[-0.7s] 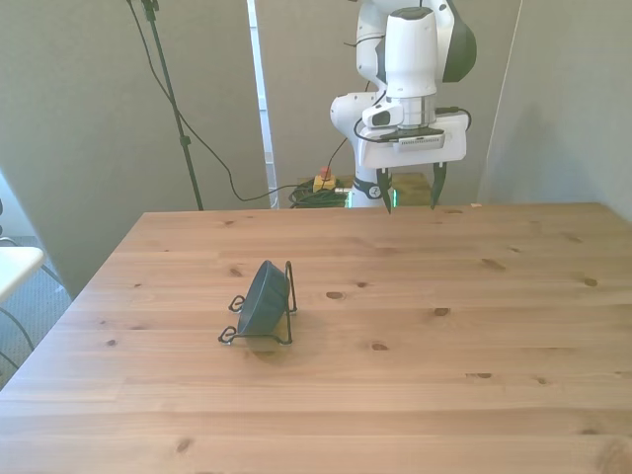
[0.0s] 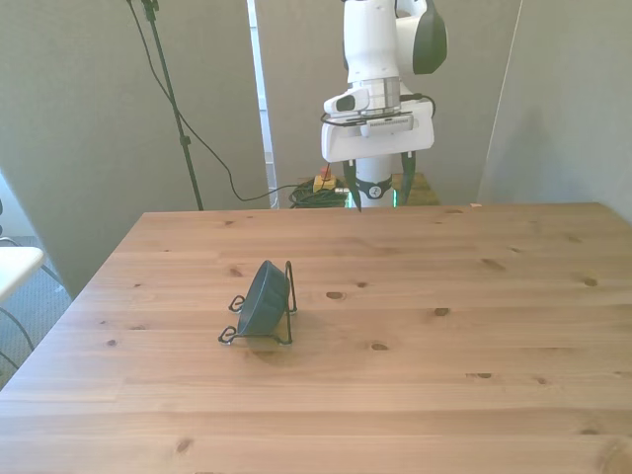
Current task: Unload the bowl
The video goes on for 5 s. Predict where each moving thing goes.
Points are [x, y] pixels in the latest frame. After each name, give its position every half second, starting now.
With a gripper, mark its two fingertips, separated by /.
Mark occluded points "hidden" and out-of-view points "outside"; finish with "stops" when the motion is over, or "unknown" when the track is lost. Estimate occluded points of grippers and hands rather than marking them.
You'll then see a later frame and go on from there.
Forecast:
gripper: [363, 207]/[404, 200] [292, 197]/[335, 190] [269, 216]/[315, 207] [255, 237]/[299, 221] [240, 251]/[283, 229] [239, 252]/[282, 230] [237, 272]/[278, 248] [246, 286]/[282, 254] [255, 279]/[283, 250] [258, 278]/[272, 262] [265, 268]/[266, 267]

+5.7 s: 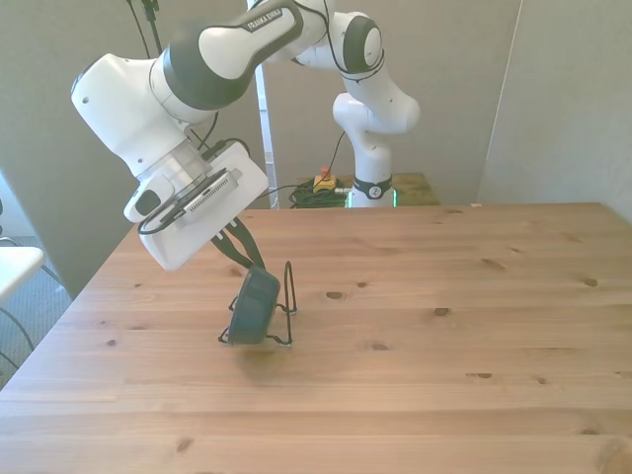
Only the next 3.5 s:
dark blue bowl: [253, 306] [261, 263] [270, 219] [292, 239] [315, 260] [324, 266] stops
gripper: [261, 271]/[261, 271] [255, 247]/[255, 247] [285, 190]/[285, 190] [342, 205]/[342, 205] [348, 248]/[348, 248] [347, 252]/[347, 252] [349, 258]/[358, 253] [347, 248]/[372, 239]

